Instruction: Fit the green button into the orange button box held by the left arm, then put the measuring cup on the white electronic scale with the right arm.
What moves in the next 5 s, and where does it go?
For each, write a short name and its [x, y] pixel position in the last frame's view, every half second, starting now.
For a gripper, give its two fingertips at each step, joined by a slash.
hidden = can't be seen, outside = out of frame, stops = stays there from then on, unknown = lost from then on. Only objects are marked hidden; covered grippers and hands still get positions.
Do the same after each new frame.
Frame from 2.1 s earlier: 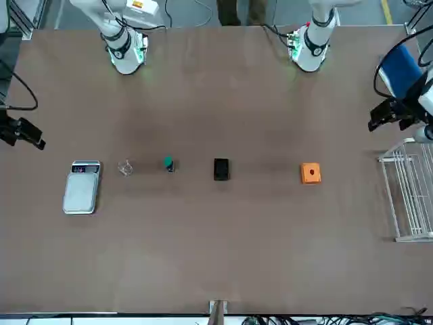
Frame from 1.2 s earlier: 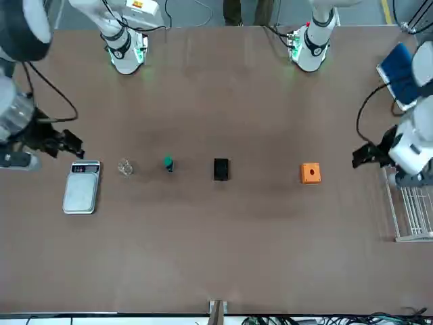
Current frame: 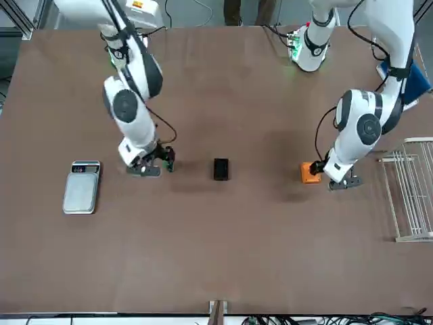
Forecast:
green push button: [169, 164] [169, 164] [169, 164] [169, 164] [169, 164] [169, 164] [169, 164] [169, 164] [168, 164] [173, 162] [185, 157]
left gripper: [170, 170]/[173, 157] [172, 167]/[177, 153] [170, 167]/[176, 155] [169, 169]/[175, 158] [169, 169]/[176, 159] [168, 169]/[176, 161] [168, 169]/[175, 162] [168, 169]/[173, 162] [168, 168]/[173, 162] [173, 166]/[177, 161] [185, 162]/[190, 156]
right gripper: [313, 175]/[314, 166] [310, 175]/[308, 166] [310, 175]/[306, 165] [308, 177]/[304, 165] [308, 177]/[303, 166] [308, 178]/[303, 166] stops

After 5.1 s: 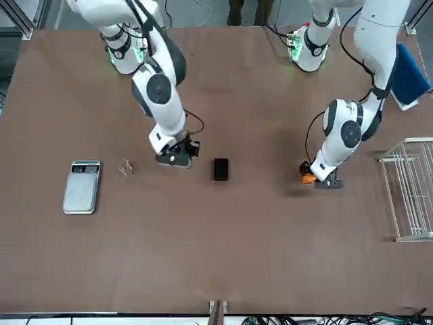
green push button: [187, 156] [216, 155] [224, 162] [225, 162] [225, 163] [224, 163] [223, 164] [222, 165] [222, 165] [222, 165] hidden
orange button box: [310, 174] [310, 174] [310, 174] [311, 177] [314, 182] [307, 183] [297, 183] [287, 183] [274, 180] [262, 177] [237, 163]
left gripper: [187, 161]/[192, 155] [216, 159]/[221, 154] [223, 165]/[228, 160] [224, 165]/[229, 160] [224, 166]/[229, 161] [223, 167]/[229, 161] [222, 168]/[231, 162] [221, 169]/[232, 162] [201, 169]/[215, 163] [177, 167]/[191, 162] [134, 142]/[148, 142]
right gripper: [312, 181]/[304, 169] [311, 181]/[303, 169] [311, 181]/[303, 170] [313, 183]/[304, 172] [316, 189]/[306, 177] [308, 190]/[299, 178] [298, 190]/[289, 177] [288, 189]/[279, 177] [276, 186]/[266, 173] [264, 183]/[254, 169] [236, 169]/[234, 156]

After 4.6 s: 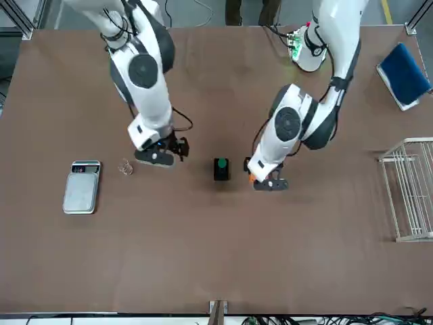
orange button box: [256, 175] [232, 160] [224, 158] [224, 160] [224, 162] stops
left gripper: [169, 162]/[183, 159] [126, 137]/[139, 138] [80, 129]/[90, 131] [77, 135]/[85, 138] [74, 141]/[80, 145] [75, 148]/[80, 151] [94, 157]/[99, 157] [112, 167]/[119, 162] [126, 174]/[135, 167] stops
right gripper: [258, 181]/[248, 167] [230, 167]/[230, 153] [222, 165]/[225, 151] [222, 166]/[225, 153] [222, 168]/[225, 155] stops

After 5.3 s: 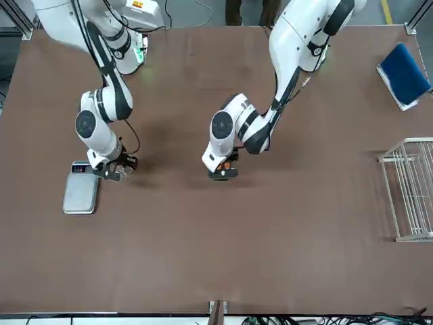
clear measuring cup: [125, 169] [125, 169] [125, 169] [125, 169] [124, 169] [124, 169] [117, 169] [90, 172] [73, 178] [76, 184] [78, 187]
left gripper: [126, 174]/[133, 166] [126, 174]/[133, 166] [126, 173]/[132, 166] [125, 173]/[131, 166] [124, 173]/[130, 166] [124, 173]/[129, 166] [117, 174]/[122, 166] [90, 176]/[96, 168] [72, 181]/[78, 173] [75, 188]/[81, 180] [77, 190]/[83, 182]

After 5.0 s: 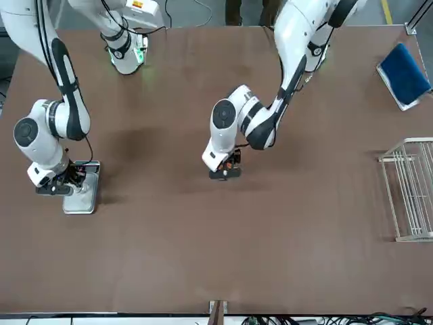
left gripper: [77, 190]/[83, 182] [78, 192]/[83, 184] [76, 193]/[86, 185] [69, 183]/[80, 174] [60, 166]/[66, 157] [51, 149]/[52, 139] [48, 144]/[46, 134] [48, 147]/[46, 136] [48, 150]/[47, 139] [50, 150]/[48, 140] [51, 153]/[50, 142]

